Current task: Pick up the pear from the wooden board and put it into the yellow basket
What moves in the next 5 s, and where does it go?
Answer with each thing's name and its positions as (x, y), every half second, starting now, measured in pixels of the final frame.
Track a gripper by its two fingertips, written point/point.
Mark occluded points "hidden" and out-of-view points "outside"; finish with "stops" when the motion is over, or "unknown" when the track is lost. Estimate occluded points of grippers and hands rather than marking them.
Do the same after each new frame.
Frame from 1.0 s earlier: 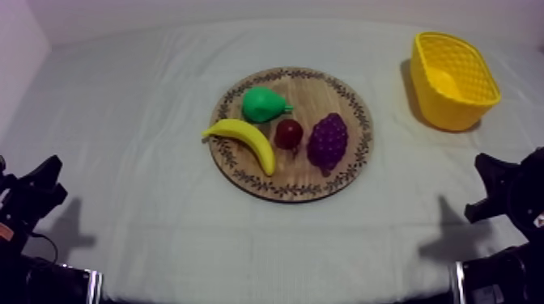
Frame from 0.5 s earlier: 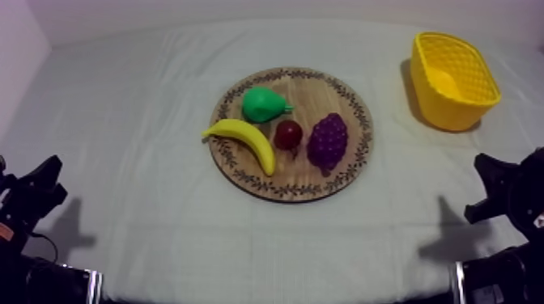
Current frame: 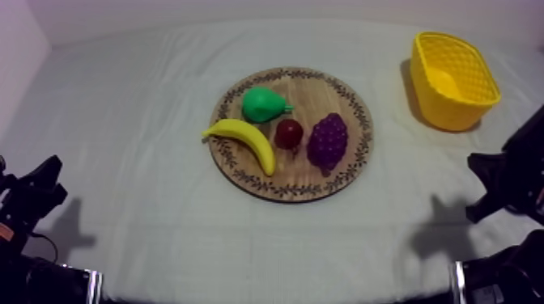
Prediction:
green toy pear: (265, 104) (265, 104) (265, 104) (265, 104) (265, 104) (265, 104) (265, 104) (266, 104) (270, 79) (303, 29) (383, 1)
robot's right gripper: (475, 154)/(475, 154) (458, 90)/(459, 90) (373, 22)/(373, 22) (286, 19)/(288, 12) (274, 50)/(288, 8) (265, 90)/(280, 39) (258, 120)/(271, 75) (253, 126)/(262, 91) (255, 101)/(267, 65) (274, 44)/(294, 4) outside

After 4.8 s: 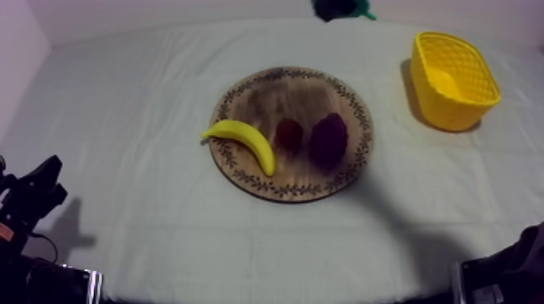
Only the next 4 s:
green toy pear: (343, 2) (444, 1) (445, 32) (446, 63) (445, 79) (446, 78) (450, 83) stops
robot's right gripper: (318, 15)/outside outside (457, 37)/(489, 34) (446, 64)/(480, 60) (440, 47)/(481, 44) (470, 9)/(504, 15) (499, 38)/(502, 38) (499, 111)/(499, 111) (482, 161)/(482, 161)

